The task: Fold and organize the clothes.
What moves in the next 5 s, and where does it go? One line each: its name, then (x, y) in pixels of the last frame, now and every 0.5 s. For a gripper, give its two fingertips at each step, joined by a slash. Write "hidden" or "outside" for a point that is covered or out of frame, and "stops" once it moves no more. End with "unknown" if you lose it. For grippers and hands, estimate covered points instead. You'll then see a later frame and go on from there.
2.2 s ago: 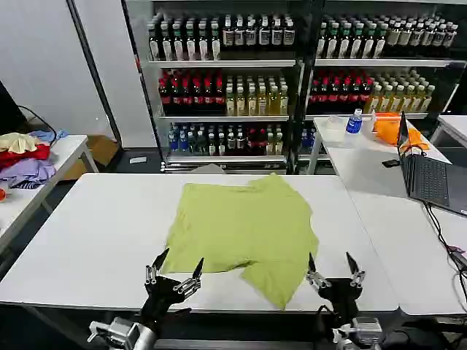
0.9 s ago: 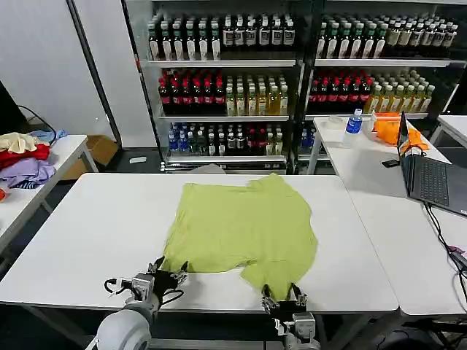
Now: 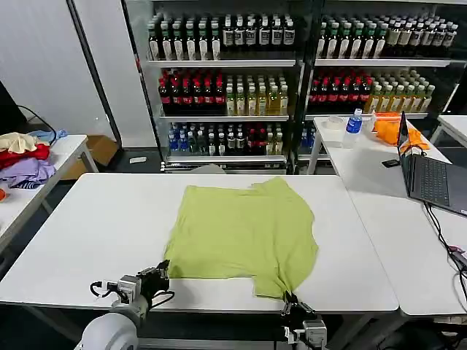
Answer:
robot's left gripper: (157, 260)/(182, 264) (156, 268)/(182, 272) (157, 275)/(182, 279) (167, 275)/(176, 276) (172, 276)/(172, 276) (172, 276)/(172, 276) (171, 269)/(172, 269) (177, 256)/(177, 256) (180, 245)/(180, 245) (181, 240)/(182, 240) (168, 239)/(192, 241)
robot's right gripper: (273, 292)/(300, 289) (277, 292)/(304, 289) (278, 289)/(306, 284) (279, 292)/(291, 290) (280, 294)/(280, 294) (283, 294)/(283, 294) (296, 280)/(296, 280) (306, 260)/(306, 260) (304, 240)/(304, 240) (300, 229)/(302, 229) (290, 233)/(314, 225)

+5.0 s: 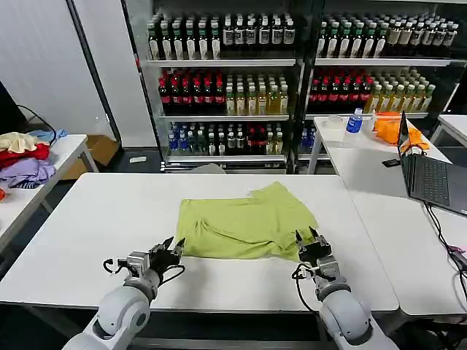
lime green T-shirt: (249, 226) (249, 226) (249, 226) (249, 226) (249, 229) (250, 236) (254, 248) (256, 253) stops
robot's left gripper: (168, 239)/(192, 241) (174, 245)/(197, 246) (189, 245)/(190, 246) (187, 249)/(188, 249) (186, 251)/(187, 251) (180, 257)/(181, 257) (172, 275)/(173, 275) (152, 274)/(178, 277) (147, 254)/(173, 257) (164, 231)/(188, 234) (191, 211)/(212, 215)
robot's right gripper: (290, 233)/(314, 225) (305, 235)/(330, 229) (313, 248)/(324, 247) (307, 252)/(307, 252) (307, 255)/(307, 255) (310, 264)/(310, 264) (315, 284)/(321, 283) (308, 288)/(336, 284) (309, 255)/(337, 251) (296, 219)/(320, 217) (291, 208)/(313, 206)

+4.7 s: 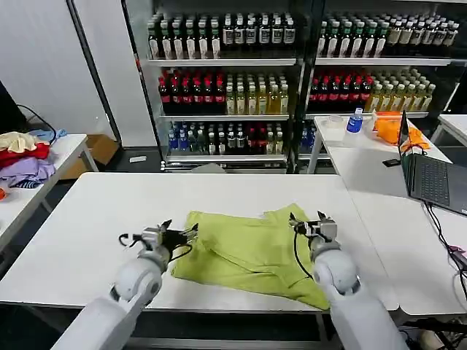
lime green T-shirt: (256, 253) (256, 253) (255, 253) (251, 251) (248, 247) (246, 242) (245, 241) (245, 248) (245, 252) stops
robot's left gripper: (176, 222)/(198, 225) (197, 207)/(217, 211) (198, 214)/(205, 215) (197, 220)/(197, 220) (190, 221)/(191, 221) (183, 215)/(184, 215) (178, 206)/(179, 206) (179, 221)/(180, 222) (179, 231)/(183, 233) (168, 234)/(191, 241) (171, 240)/(194, 242)
robot's right gripper: (292, 213)/(315, 211) (290, 207)/(311, 206) (293, 209)/(302, 209) (295, 211)/(295, 211) (293, 200)/(293, 200) (292, 188)/(292, 188) (299, 188)/(299, 188) (305, 211)/(305, 211) (306, 232)/(306, 232) (300, 236)/(325, 235) (318, 246)/(347, 246)

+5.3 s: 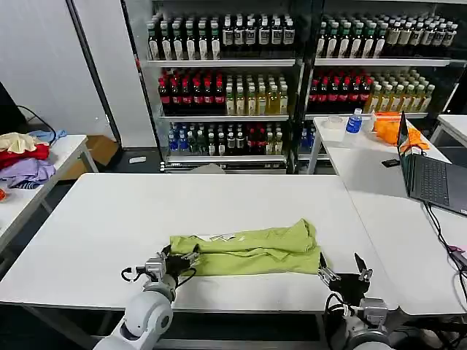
lime green T-shirt: (246, 252) (247, 252) (240, 251) (200, 247) (195, 245) (208, 245) (210, 246) (213, 246) (213, 246) stops
robot's left gripper: (175, 245)/(198, 245) (184, 251)/(187, 251) (175, 249)/(178, 249) (119, 227)/(121, 226) (146, 215)/(148, 214) (200, 219)/(201, 217) (221, 227)/(237, 215) (206, 228)/(223, 218) (171, 239)/(189, 231) (175, 247)/(192, 240) (190, 243)/(191, 243)
robot's right gripper: (321, 251)/(350, 251) (324, 254)/(354, 254) (327, 255)/(357, 256) (328, 253)/(358, 254) (328, 255)/(359, 257) (326, 256)/(357, 257) (324, 254)/(354, 255) (320, 253)/(349, 254) (319, 255)/(349, 255) (323, 255)/(353, 257) (323, 257)/(354, 258)

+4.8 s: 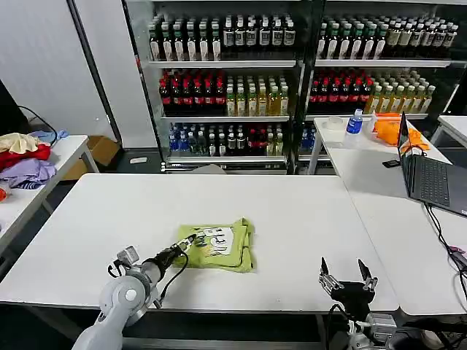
lime green T-shirt: (215, 246) (218, 245) (185, 238) (103, 207) (141, 230) (186, 230) (231, 230) (233, 230) stops
robot's left gripper: (189, 243)/(190, 243) (193, 243)/(193, 243) (167, 225)/(168, 225) (102, 185)/(102, 185) (161, 222)/(161, 222) (220, 227)/(221, 227) (253, 214)/(274, 224) (237, 198)/(260, 202) (178, 210)/(201, 209) (158, 223)/(182, 221) (152, 226)/(177, 224)
robot's right gripper: (323, 256)/(354, 258) (326, 257)/(357, 258) (325, 253)/(356, 254) (322, 247)/(354, 248) (326, 252)/(357, 252) (327, 252)/(358, 253) (328, 248)/(359, 248) (315, 240)/(343, 240) (278, 216)/(301, 218) (268, 214)/(268, 214) (265, 210)/(265, 210)

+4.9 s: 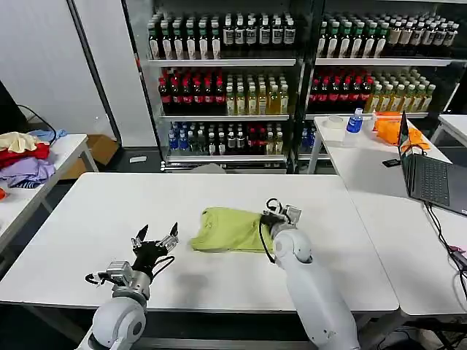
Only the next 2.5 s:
robot's left gripper: (152, 226)/(177, 224) (155, 226)/(179, 224) (157, 227)/(182, 226) (157, 228)/(183, 230) (161, 233)/(188, 236) (164, 234)/(191, 238)
robot's right gripper: (266, 212)/(266, 212) (256, 203)/(276, 205) (272, 201)/(294, 198) (298, 225)/(325, 222) (309, 236)/(339, 233) (314, 232)/(344, 228)

